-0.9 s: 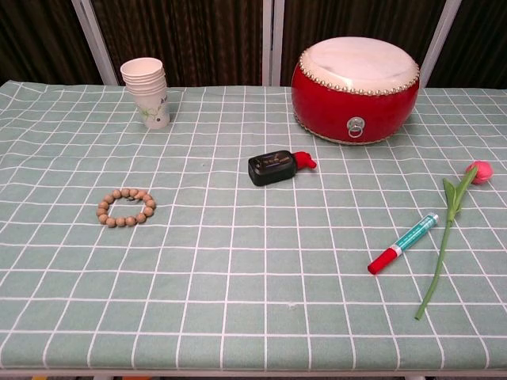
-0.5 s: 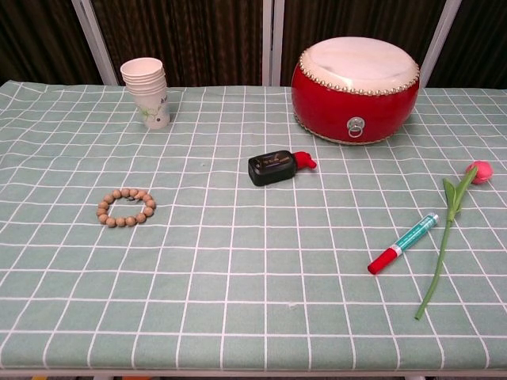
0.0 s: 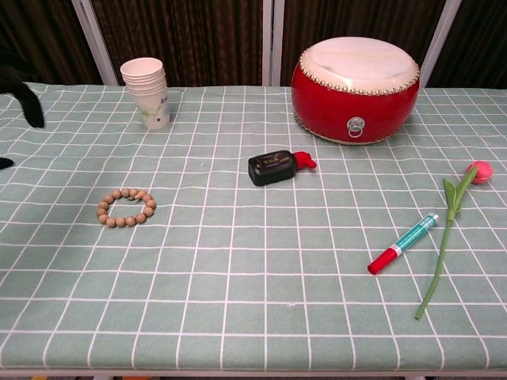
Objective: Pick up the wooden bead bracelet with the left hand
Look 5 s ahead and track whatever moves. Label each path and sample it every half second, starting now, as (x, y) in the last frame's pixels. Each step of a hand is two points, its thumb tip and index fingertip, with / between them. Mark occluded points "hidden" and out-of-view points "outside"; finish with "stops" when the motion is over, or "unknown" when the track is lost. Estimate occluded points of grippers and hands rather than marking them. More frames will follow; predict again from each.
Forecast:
wooden bead bracelet: (126, 207) (126, 207) (126, 207) (127, 206) (128, 201) (129, 169) (126, 151) (116, 155) (107, 159) (105, 161) (112, 160)
left robot hand: (13, 163)/(40, 126) (99, 217)/(124, 191) (108, 228)/(126, 208) (112, 227)/(119, 212) (116, 209)/(116, 201) (116, 156)/(112, 155) (95, 117)/(122, 133) (93, 120)/(116, 143) (96, 126)/(101, 148) (96, 129)/(99, 148) (95, 130)/(111, 148)

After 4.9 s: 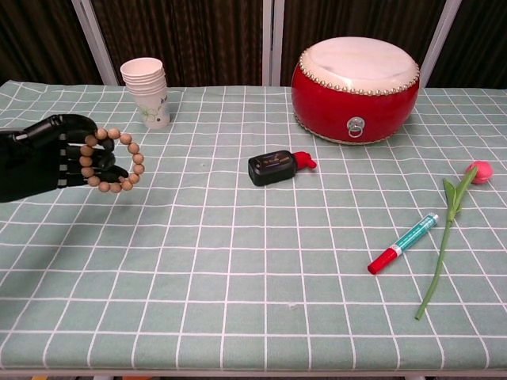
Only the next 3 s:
wooden bead bracelet: (112, 160) (113, 159) (105, 163) (102, 164) (107, 165) (117, 157) (128, 155)
left robot hand: (95, 135)/(112, 148) (93, 113)/(110, 147) (101, 129)/(98, 150) (99, 133)/(95, 150) (96, 137)/(106, 149) (96, 136)/(116, 146) (113, 142)/(122, 141)

